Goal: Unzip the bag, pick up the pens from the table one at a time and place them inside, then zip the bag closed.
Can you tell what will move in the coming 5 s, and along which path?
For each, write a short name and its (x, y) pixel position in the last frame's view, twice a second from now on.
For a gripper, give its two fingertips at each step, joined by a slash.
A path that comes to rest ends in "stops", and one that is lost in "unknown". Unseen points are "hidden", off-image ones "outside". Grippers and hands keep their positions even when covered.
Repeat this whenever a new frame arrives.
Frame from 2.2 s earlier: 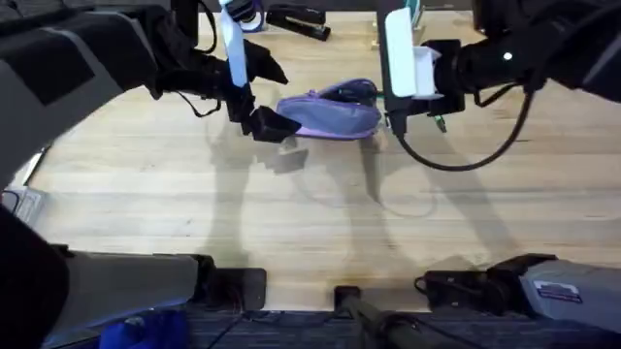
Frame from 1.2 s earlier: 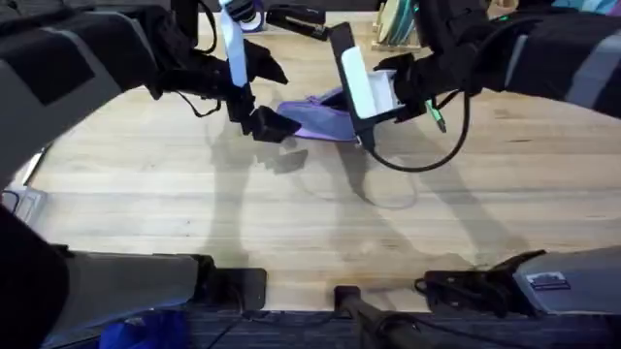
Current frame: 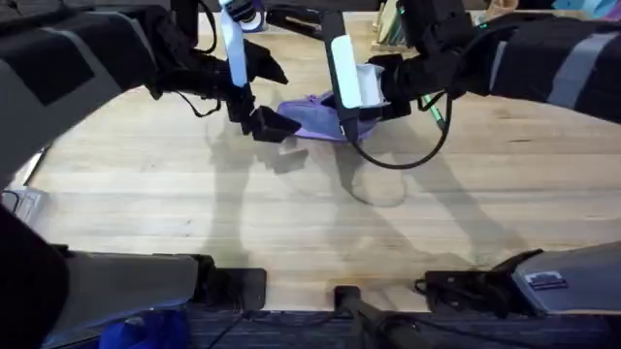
robot's right gripper: (349, 105)/(349, 104) (350, 112)/(348, 98) (353, 127)/(345, 83) (352, 119)/(349, 72) (382, 70)/(408, 16) (415, 62)/(460, 39) (416, 75)/(460, 57) (414, 102)/(451, 91) (411, 113)/(446, 104) (419, 111)/(443, 106) (428, 106)/(435, 104)

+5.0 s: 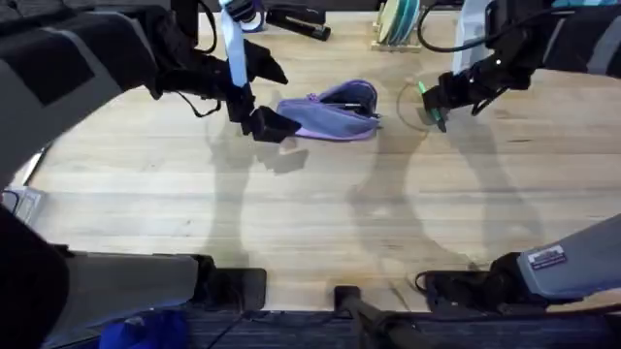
light green pen: (433, 107) (433, 107) (439, 83) (422, 66) (387, 86) (380, 93) (376, 98) hidden hidden (335, 112) (335, 112)
robot's right gripper: (428, 106)/(435, 104) (431, 104)/(431, 104) (441, 80)/(441, 80) (419, 46)/(419, 46) (390, 90)/(390, 90) (385, 101)/(385, 101) (368, 104)/(368, 103) (342, 110)/(342, 110) (329, 105)/(329, 104) (331, 127)/(326, 83) (330, 127)/(328, 82)

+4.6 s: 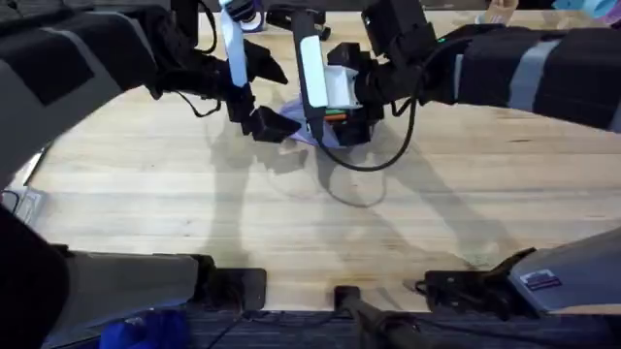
robot's left gripper: (288, 83)/(300, 121) (288, 82)/(301, 121) (270, 73)/(286, 110) (252, 65)/(270, 102) (252, 64)/(269, 103) (228, 70)/(248, 108) (215, 65)/(238, 109) stops
robot's right gripper: (331, 128)/(326, 83) (329, 127)/(329, 82) (330, 106)/(342, 52) (326, 83)/(357, 35) (322, 73)/(362, 39) (322, 72)/(362, 40) (319, 63)/(364, 49) (306, 61)/(356, 56) (300, 61)/(352, 57) (286, 49)/(338, 46) (273, 30)/(325, 29)

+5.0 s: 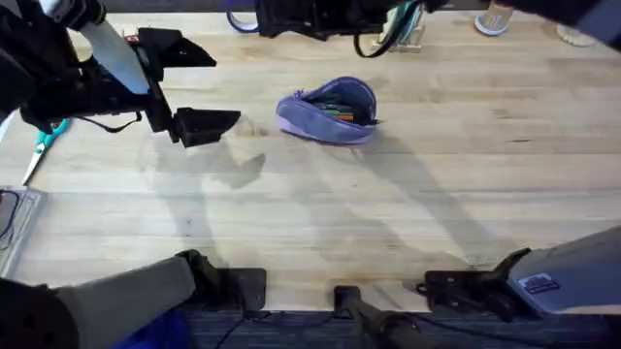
robot's left gripper: (215, 64)/(238, 109) (215, 64)/(238, 109) (215, 64)/(238, 109) (215, 64)/(238, 109) (215, 64)/(238, 109) (215, 64)/(238, 109) (215, 64)/(238, 109) (215, 64)/(238, 109) (215, 64)/(238, 109) (215, 63)/(237, 108) (235, 81)/(251, 115)
robot's right gripper: (273, 30)/(325, 29) (271, 60)/(316, 58) (273, 78)/(316, 75) (278, 91)/(319, 88) (286, 95)/(311, 93) (295, 96)/(295, 96) (295, 95)/(295, 95) (293, 83)/(293, 83) stops

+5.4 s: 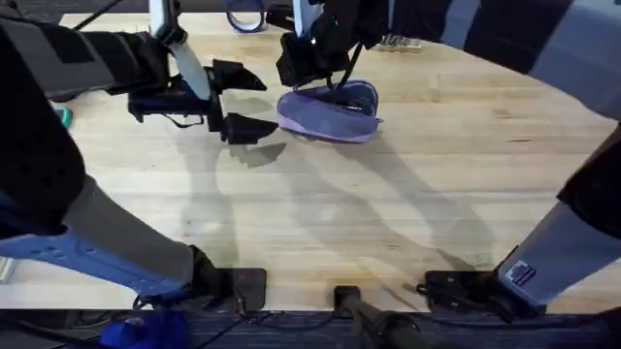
robot's left gripper: (266, 88)/(276, 120) (286, 78)/(296, 112) (291, 84)/(301, 117) (293, 88)/(300, 111) (298, 98)/(298, 98) (298, 98)/(298, 98) (299, 99)/(299, 99) (299, 99)/(299, 99) (303, 103)/(303, 103) stops
robot's right gripper: (293, 80)/(293, 80) (293, 80)/(293, 80) (291, 77)/(291, 77) (291, 77)/(291, 77) (291, 77)/(291, 77) (303, 81)/(303, 81) (328, 83)/(329, 83) (353, 78)/(353, 78) (388, 70)/(388, 70) (393, 74)/(393, 74) (396, 96)/(397, 96)

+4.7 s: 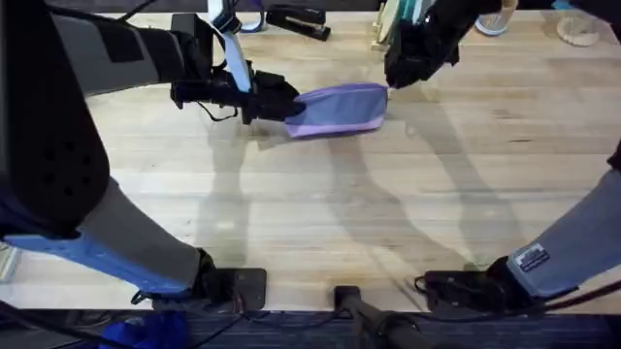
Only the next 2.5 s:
robot's left gripper: (303, 103)/(303, 103) (304, 104)/(304, 104) (303, 104)/(303, 104) (299, 97)/(302, 108) (298, 95)/(303, 110) (295, 88)/(305, 119)
robot's right gripper: (396, 81)/(396, 81) (395, 105)/(395, 105) (399, 109)/(404, 111) (403, 36)/(448, 49) (413, 3)/(466, 13) (410, 11)/(464, 14)

